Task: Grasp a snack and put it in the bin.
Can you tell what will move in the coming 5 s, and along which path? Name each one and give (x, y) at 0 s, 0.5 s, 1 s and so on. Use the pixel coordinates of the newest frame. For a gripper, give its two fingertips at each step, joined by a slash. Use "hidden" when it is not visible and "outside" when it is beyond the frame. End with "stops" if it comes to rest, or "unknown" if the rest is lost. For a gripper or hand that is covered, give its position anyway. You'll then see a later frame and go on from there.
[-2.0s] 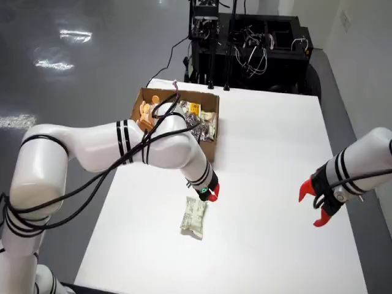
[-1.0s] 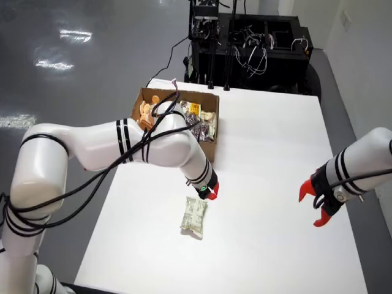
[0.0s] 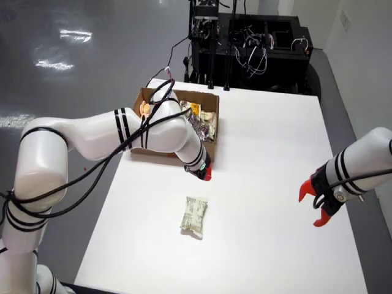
left gripper: (211, 178)/(209, 179) (206, 175)/(202, 186) (206, 180)/(194, 198) (205, 197)/(186, 211) (205, 204)/(184, 209) (203, 213)/(182, 213) (204, 213)/(183, 212) (204, 214)/(183, 212) (204, 214)/(184, 212) (207, 214)/(188, 212) (208, 214)/(192, 213)

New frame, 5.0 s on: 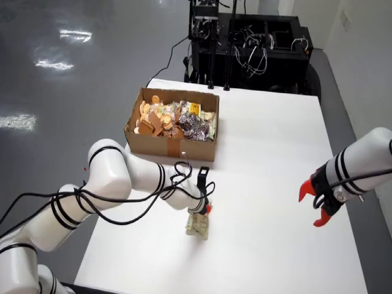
pale green snack packet: (199, 219) (202, 221) (203, 213) (207, 184) (211, 155) (212, 126) (207, 105) (204, 97) (203, 114) (205, 127) (205, 127)
left gripper: (208, 214)/(192, 213) (208, 216)/(198, 214) (208, 209)/(199, 208) (211, 180)/(202, 179) (214, 150)/(206, 150) (214, 121)/(207, 121) (208, 99)/(202, 100) (205, 93)/(197, 94) (203, 93)/(192, 94) (206, 104)/(192, 106) (211, 117)/(197, 120)

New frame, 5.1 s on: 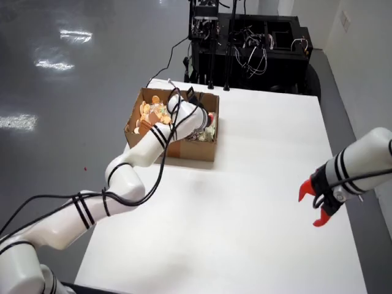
left gripper: (213, 119)/(198, 122) (223, 136)/(210, 139) (234, 157)/(222, 162) (245, 180)/(234, 186) (249, 196)/(240, 205) (243, 205)/(236, 214) (233, 213)/(228, 219) (218, 215)/(215, 219) (216, 219)/(213, 222) (211, 216)/(209, 219) (202, 200)/(199, 205)

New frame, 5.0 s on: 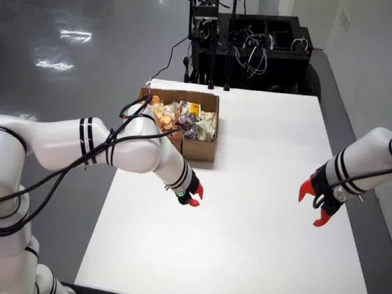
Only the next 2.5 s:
left gripper: (202, 200)/(199, 205) (198, 190)/(197, 195) (202, 201)/(199, 205) (203, 206)/(201, 210) (202, 202)/(200, 207) (202, 199)/(199, 204)

